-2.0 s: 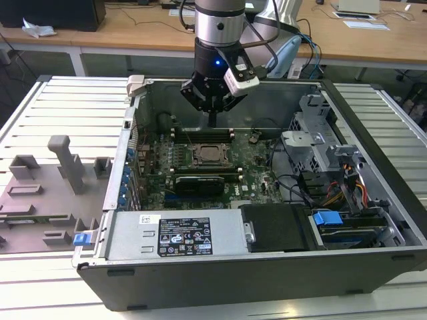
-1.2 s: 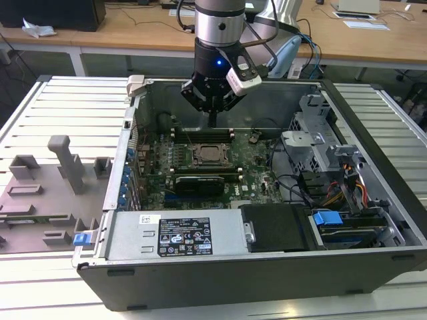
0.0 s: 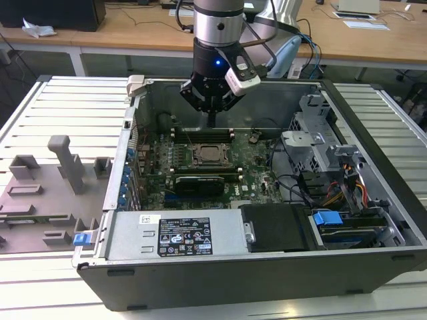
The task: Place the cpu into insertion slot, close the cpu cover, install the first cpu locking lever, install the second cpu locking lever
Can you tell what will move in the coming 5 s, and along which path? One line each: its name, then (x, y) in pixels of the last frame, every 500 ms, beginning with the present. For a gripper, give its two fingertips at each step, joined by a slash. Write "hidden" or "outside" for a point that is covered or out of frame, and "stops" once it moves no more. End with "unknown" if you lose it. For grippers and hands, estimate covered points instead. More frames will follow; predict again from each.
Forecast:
gripper: (211, 126)/(211, 126) (207, 127)/(206, 127) (202, 126)/(202, 126) (197, 126)/(196, 126) (192, 126)/(192, 126) (188, 126)/(188, 126) (183, 127)/(183, 127) (181, 127)/(180, 127) (178, 127)/(177, 127) (175, 127)/(175, 127) (173, 128)/(173, 128)

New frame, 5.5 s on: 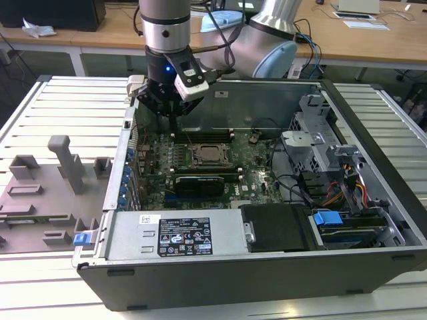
metal CPU locking lever: (187, 135) (187, 135) (190, 135) (198, 137) (206, 139) (207, 140) (207, 140) stops
gripper: (174, 130)/(174, 130) (176, 127)/(175, 127) (183, 127)/(183, 127) (193, 128)/(192, 128) (195, 130)/(194, 130) (195, 132)/(194, 132) (197, 136)/(196, 136) (205, 139)/(205, 139) (209, 140)/(209, 140) (213, 141)/(213, 141) (214, 143)/(214, 143)

